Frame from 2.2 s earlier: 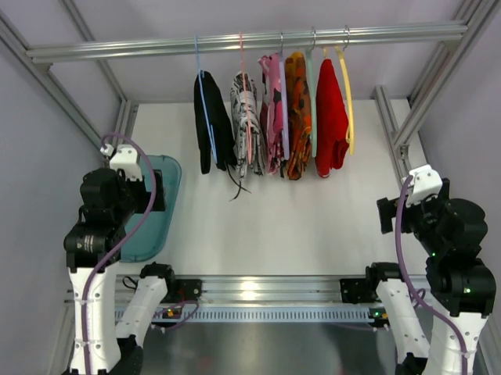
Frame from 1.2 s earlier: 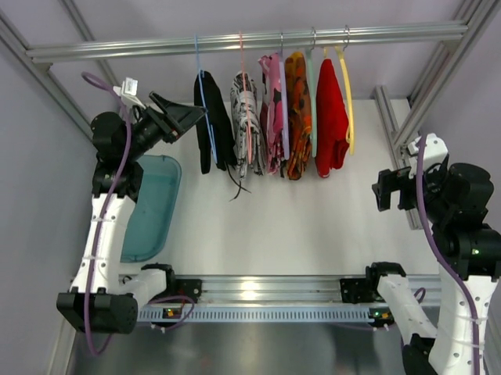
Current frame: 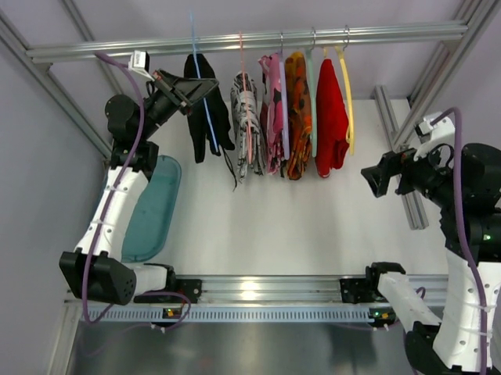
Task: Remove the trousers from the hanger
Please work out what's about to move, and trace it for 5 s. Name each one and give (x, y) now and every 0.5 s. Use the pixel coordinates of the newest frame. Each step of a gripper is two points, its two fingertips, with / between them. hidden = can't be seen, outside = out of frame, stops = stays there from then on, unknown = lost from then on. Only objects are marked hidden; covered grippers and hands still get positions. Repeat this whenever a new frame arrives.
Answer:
black trousers: (207, 109) (204, 129) (200, 149) (199, 146) (198, 137) (203, 142) (204, 146) (204, 145) (203, 144) (194, 142) (182, 141)
light blue wire hanger: (202, 87) (192, 124) (194, 149) (192, 147) (190, 141) (192, 144) (195, 147) (197, 145) (195, 144) (196, 141) (202, 139)
robot's left gripper: (216, 79)/(216, 79) (209, 121)/(209, 121) (209, 154)/(209, 154) (205, 148)/(205, 148) (205, 143)/(205, 143) (206, 146)/(207, 147) (165, 156)/(188, 169) (174, 175)/(200, 196) (183, 159)/(206, 177) (186, 160)/(186, 160) (167, 135)/(168, 135)
robot's right gripper: (363, 168)/(394, 157) (349, 121)/(371, 112) (290, 101)/(301, 94) (204, 121)/(215, 116) (175, 125)/(186, 126) (168, 134)/(168, 134) (173, 138)/(173, 138) (173, 135)/(173, 135) (172, 135)/(172, 135) (173, 132)/(173, 132) (190, 135)/(190, 135)

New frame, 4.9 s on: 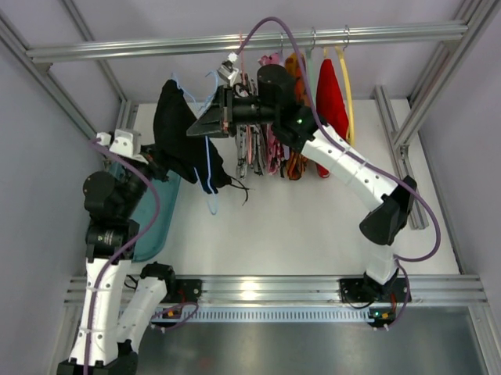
black trousers: (183, 141) (175, 137) (116, 118) (89, 158) (92, 167) (88, 138) (62, 102) (103, 177) (140, 205) (148, 211) (149, 211)
light blue wire hanger: (200, 137) (208, 150) (212, 165) (212, 173) (214, 173) (216, 170) (216, 167) (216, 167) (220, 166) (228, 167) (227, 193)
robot's left gripper: (171, 142)/(171, 142) (149, 102)/(150, 102) (46, 55)/(46, 54) (28, 114)/(29, 114) (56, 145)/(56, 145) (46, 90)/(47, 90) outside (59, 126)/(59, 126) (119, 170)/(120, 170) (137, 180)/(164, 181) (166, 167)/(190, 192)
robot's right gripper: (187, 132)/(187, 132) (195, 146)/(195, 146) (206, 165)/(206, 165) (203, 179)/(203, 179) (208, 179)/(208, 179) (211, 177)/(211, 177) (212, 175)/(212, 175) (212, 175)/(212, 175) (216, 175)/(216, 175) (227, 179)/(227, 179) (231, 206)/(231, 206)

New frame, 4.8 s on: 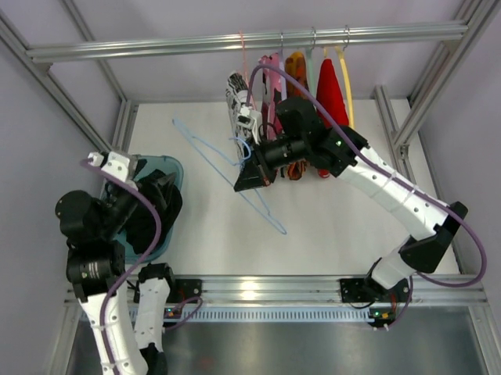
light blue wire hanger: (232, 175) (222, 213) (222, 224) (222, 211) (220, 201) (219, 194) (263, 162) (291, 161) (365, 153) (428, 144) (421, 104)
robot's left gripper: (146, 161)/(174, 174) (174, 169)/(192, 196) (185, 186)/(193, 202) (188, 198)/(188, 198) (185, 192)/(185, 192) (182, 190)/(182, 190) (173, 170)/(191, 192) (172, 165)/(191, 186) (168, 153)/(189, 174) (166, 146)/(187, 165) (165, 143)/(187, 161)
robot's right gripper: (234, 189)/(234, 189) (218, 222)/(218, 222) (214, 227)/(214, 227) (213, 221)/(219, 211) (256, 218)/(264, 192) (254, 214)/(257, 205) (267, 203)/(269, 194) (288, 198)/(290, 189) (362, 213)/(366, 200) (394, 208)/(405, 201) (380, 127)/(391, 124)

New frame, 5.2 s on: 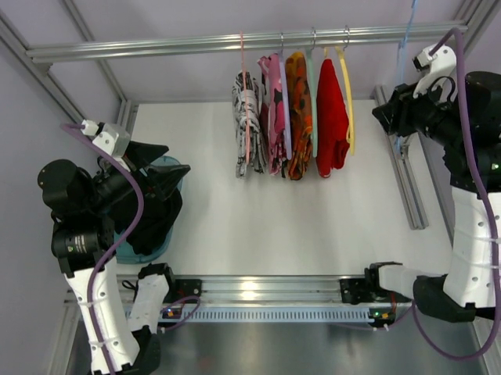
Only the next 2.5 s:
light blue wire hanger: (402, 78) (438, 70) (435, 74) (420, 83) (418, 77) (419, 86)
robot's left gripper: (167, 147)/(188, 166) (169, 148)/(189, 166) (169, 151)/(190, 169) (167, 151)/(191, 169) (164, 166)/(188, 171) (141, 182)/(172, 188)
robot's right gripper: (375, 110)/(386, 106) (417, 96)/(425, 94) (409, 113)/(415, 111) (404, 126)/(428, 116) (385, 145)/(412, 131) (347, 196)/(367, 177)

